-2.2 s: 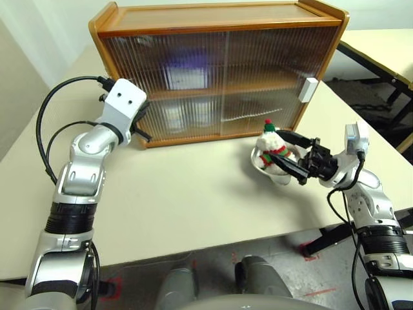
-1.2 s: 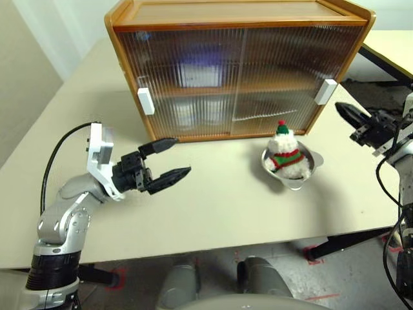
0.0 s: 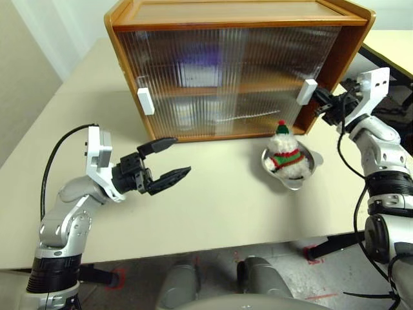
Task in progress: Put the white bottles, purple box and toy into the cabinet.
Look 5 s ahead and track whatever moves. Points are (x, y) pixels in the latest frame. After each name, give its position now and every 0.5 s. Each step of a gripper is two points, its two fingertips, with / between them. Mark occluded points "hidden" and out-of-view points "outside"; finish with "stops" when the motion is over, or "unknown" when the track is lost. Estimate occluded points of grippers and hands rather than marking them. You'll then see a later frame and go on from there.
white plush toy with green hat: (286, 155) (285, 155) (286, 155) (287, 155) (287, 154) (286, 155) (288, 154) (290, 98) (293, 64) (295, 59) (297, 61)
ribbed glass sliding door with white handle: (268, 79) (221, 80) (209, 80) (205, 81) (202, 81) (202, 81) (202, 81) (201, 81) (204, 81) (204, 81) (208, 81)
left gripper: (178, 139)/(192, 167) (178, 142)/(192, 171) (179, 143)/(192, 172) (179, 144)/(192, 172) (180, 144)/(192, 172) (182, 148)/(192, 178) (182, 148)/(192, 179) (181, 139)/(194, 168) stops
right gripper: (316, 88)/(313, 90) (270, 93)/(268, 96) (273, 111)/(268, 117) (287, 132)/(279, 142) (296, 147)/(285, 160) (290, 147)/(287, 150) (294, 145)/(290, 148) (301, 92)/(298, 94) (305, 57)/(302, 60) (307, 65)/(305, 69) (313, 101)/(312, 105)

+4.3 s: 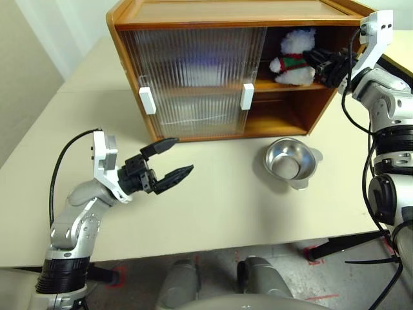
steel bowl with handles: (292, 161) (294, 163) (297, 164) (299, 165) (298, 166) (297, 167) (294, 166) (292, 165) (292, 163) (299, 145) (293, 132)
ribbed glass sliding door with white handle: (202, 81) (206, 81) (210, 81) (213, 81) (213, 81) (214, 81) (211, 81) (210, 81) stops
right gripper: (305, 50)/(303, 55) (311, 87)/(309, 91) (316, 123)/(316, 127) (318, 153)/(319, 156) (321, 148)/(321, 151) (324, 143)/(324, 145) (325, 153)/(328, 160) (322, 157)/(326, 166) (323, 149)/(323, 152) (335, 135)/(334, 138) (327, 126)/(325, 129)

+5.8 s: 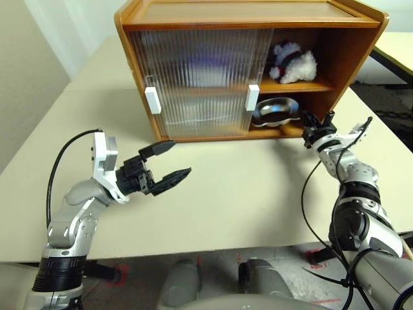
white plush toy with green hat: (294, 63) (294, 63) (296, 64) (292, 64) (295, 63) (304, 63) (304, 63) (304, 63) (303, 63) (305, 63) (307, 63)
steel bowl with handles: (276, 112) (270, 106) (277, 108) (274, 108) (276, 108) (283, 108) (284, 108) (283, 108) (282, 108) (284, 108) (286, 108)
ribbed glass sliding door with white handle: (207, 81) (207, 81) (210, 81) (206, 81) (208, 80) (217, 79) (232, 79) (261, 79) (291, 79) (304, 80) (306, 80)
left gripper: (176, 142)/(192, 169) (176, 141)/(192, 168) (177, 142)/(193, 170) (177, 142)/(193, 169) (177, 142)/(193, 169) (178, 142)/(193, 168) (179, 142)/(193, 170) (181, 141)/(194, 169) (181, 141)/(195, 169) (173, 139)/(189, 164) (146, 137)/(166, 155)
right gripper: (303, 112)/(301, 115) (292, 105)/(290, 109) (310, 99)/(307, 110) (288, 130)/(284, 133) (258, 126)/(253, 129) (242, 102)/(239, 104) (264, 99)/(261, 101) (293, 100)/(290, 102) (320, 100)/(317, 102) (329, 107)/(324, 110) (319, 134)/(307, 138)

